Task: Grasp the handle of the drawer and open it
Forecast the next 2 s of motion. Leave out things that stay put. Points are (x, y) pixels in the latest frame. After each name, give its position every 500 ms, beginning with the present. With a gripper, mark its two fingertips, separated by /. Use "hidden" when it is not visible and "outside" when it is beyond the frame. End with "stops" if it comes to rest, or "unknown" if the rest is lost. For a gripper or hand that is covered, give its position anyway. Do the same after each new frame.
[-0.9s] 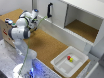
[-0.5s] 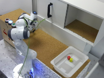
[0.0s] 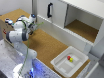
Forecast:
gripper: (31, 30)/(27, 26) (31, 30)/(27, 26) (32, 31)/(28, 27) (31, 30)/(29, 28) (31, 30)/(30, 29)

